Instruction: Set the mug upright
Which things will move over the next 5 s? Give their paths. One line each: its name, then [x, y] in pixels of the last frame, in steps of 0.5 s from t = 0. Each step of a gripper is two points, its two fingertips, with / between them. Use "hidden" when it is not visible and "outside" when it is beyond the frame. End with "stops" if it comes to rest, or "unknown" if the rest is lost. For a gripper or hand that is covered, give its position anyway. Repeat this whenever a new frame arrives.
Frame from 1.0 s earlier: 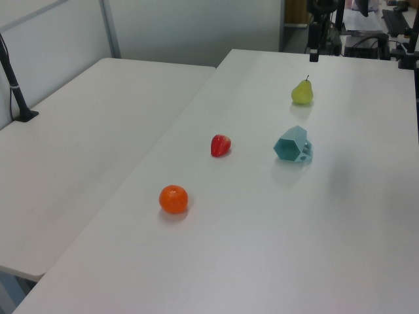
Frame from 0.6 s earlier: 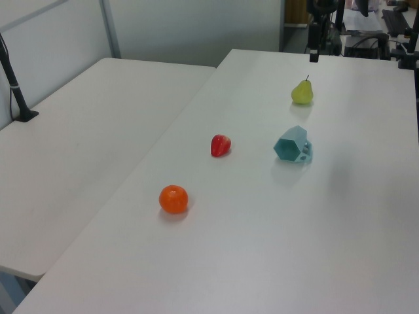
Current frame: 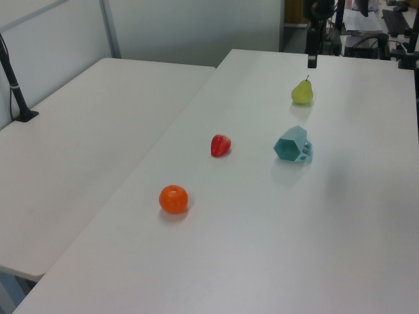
teal hexagonal mug: [293, 145] [293, 145] [293, 145] [293, 145] [293, 145] [293, 145] [295, 143] [297, 138] [300, 128] [284, 133] [271, 147]
robot gripper: [312, 67]/[314, 60] [300, 99]/[304, 88] [291, 134]/[294, 121] [287, 158]/[290, 142] [285, 155]/[288, 139] [286, 150]/[289, 139] [287, 143]/[289, 138] [289, 137]/[289, 134] [293, 129]/[294, 126] [280, 131]/[281, 127] [269, 140]/[270, 137]

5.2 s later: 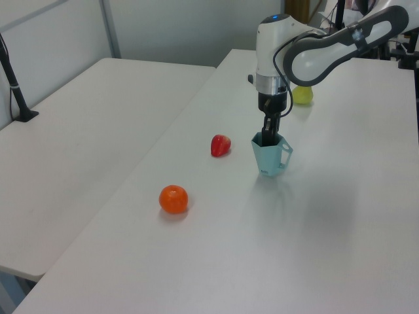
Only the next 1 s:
robot gripper: [268, 145]/[269, 141] [268, 150]/[271, 139] [279, 117]/[283, 106]

